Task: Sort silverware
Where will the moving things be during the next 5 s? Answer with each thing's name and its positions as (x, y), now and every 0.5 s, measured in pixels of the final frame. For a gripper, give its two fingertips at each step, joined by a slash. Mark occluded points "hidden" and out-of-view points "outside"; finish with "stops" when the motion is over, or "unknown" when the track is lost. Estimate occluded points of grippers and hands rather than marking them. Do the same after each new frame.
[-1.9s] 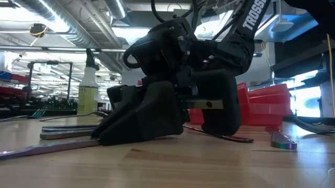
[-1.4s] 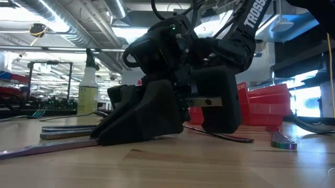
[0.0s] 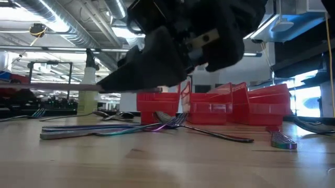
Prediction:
iridescent table knife: (65, 87) (71, 26) (84, 2) (102, 19) (139, 20) hidden hidden hidden (215, 20) (230, 47) (234, 61)
robot's right gripper: (99, 67)/(97, 70) (106, 15)/(104, 19) outside (151, 3)/(151, 7) (180, 3)/(178, 5) outside (202, 16)/(200, 18) (219, 5)/(217, 7) (227, 3)/(226, 5) (238, 42)/(237, 43) (241, 62)/(242, 63)

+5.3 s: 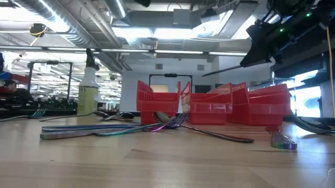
iridescent table knife: (236, 67) (236, 57) (238, 69) (241, 72) (243, 72) (242, 81) hidden hidden hidden hidden hidden
robot's left gripper: outside (132, 10)/(132, 10) (117, 42)/(117, 42) (100, 46)/(100, 46) (86, 51)/(86, 51) (85, 49)/(85, 49) stops
robot's right gripper: (243, 62)/(244, 63) (245, 50)/(247, 51) (243, 65)/(244, 65) (247, 66)/(249, 66) (249, 66)/(251, 66) (250, 74)/(252, 75) (248, 88)/(251, 88) (246, 88)/(248, 89) (246, 90)/(249, 90) (245, 90)/(250, 90) (243, 84)/(249, 83)

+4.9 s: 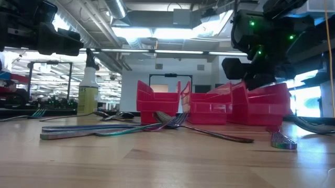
robot's left gripper: (83, 49)/(83, 49) (86, 34)/(86, 34) (89, 30)/(89, 30) (87, 58)/(87, 58) (95, 68)/(95, 68) (95, 69)/(95, 69) (100, 75)/(100, 75) (105, 78)/(105, 78) stops
robot's right gripper: (243, 87)/(249, 87) (236, 54)/(241, 53) (208, 35)/(212, 36) (191, 48)/(193, 53) (181, 90)/(185, 93) (185, 102)/(191, 106) (187, 96)/(191, 102) (186, 96)/(190, 102) (181, 94)/(186, 100) (174, 97)/(182, 108) (173, 98)/(182, 110)

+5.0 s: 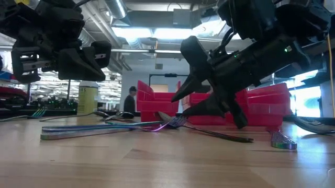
iridescent teal fork: (147, 123) (145, 127) (145, 127) (146, 127) (145, 127) (143, 127) (142, 127) (142, 127) (142, 127) (141, 127) (135, 127)
robot's left gripper: (103, 80)/(103, 80) (103, 79)/(103, 79) (102, 79)/(102, 79) (99, 83)/(99, 83) (99, 84)/(99, 84) (98, 85)/(98, 85) (98, 85)/(98, 85) (98, 85)/(98, 85) (98, 85)/(98, 85) (98, 85)/(98, 85) (96, 89)/(96, 89)
robot's right gripper: (173, 98)/(182, 110) (170, 94)/(180, 107) (176, 94)/(186, 105) (183, 102)/(193, 113) (181, 107)/(189, 117) (183, 112)/(188, 118) (185, 114)/(193, 121) (181, 113)/(194, 124) (173, 114)/(187, 124) (175, 117)/(182, 123) (172, 114)/(173, 114)

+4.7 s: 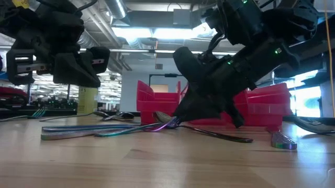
iridescent teal fork: (140, 127) (131, 127) (131, 94) (134, 62) (147, 40) (150, 30) (149, 29) (145, 30) (140, 31) (139, 28) (137, 26)
robot's left gripper: (98, 87)/(98, 87) (100, 84)/(100, 84) (117, 34)/(117, 34) (126, 40)/(117, 27) (128, 54)/(122, 29) (130, 50)/(125, 26) (131, 47)/(127, 22) stops
robot's right gripper: (175, 117)/(178, 120) (170, 110)/(171, 110) (158, 89)/(159, 89) (161, 44)/(161, 44) (176, 18)/(176, 18) (180, 8)/(180, 8) (178, 10)/(178, 10) (170, 10)/(170, 10) (168, 10)/(168, 10) (167, 3)/(167, 3) (164, 3)/(164, 3)

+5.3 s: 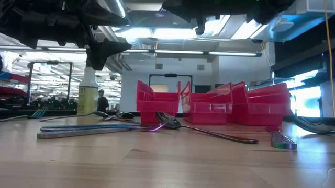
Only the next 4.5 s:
iridescent teal fork: (136, 25) (129, 28) (130, 28) (130, 28) (130, 28) (132, 31) (139, 36) (155, 49) (169, 62) (165, 73)
robot's left gripper: (132, 46)/(128, 25) (131, 39)/(130, 30) (131, 35)/(130, 32) (132, 37)/(131, 35) (131, 37)/(131, 37) (130, 39)/(130, 39) (133, 47)/(133, 47) (167, 55)/(167, 55) (174, 68)/(174, 68) (167, 77)/(167, 77)
robot's right gripper: (164, 1)/(164, 1) (152, 4)/(152, 4) (153, 6)/(153, 6) (154, 5)/(154, 5) (154, 4)/(154, 4) outside outside outside outside outside

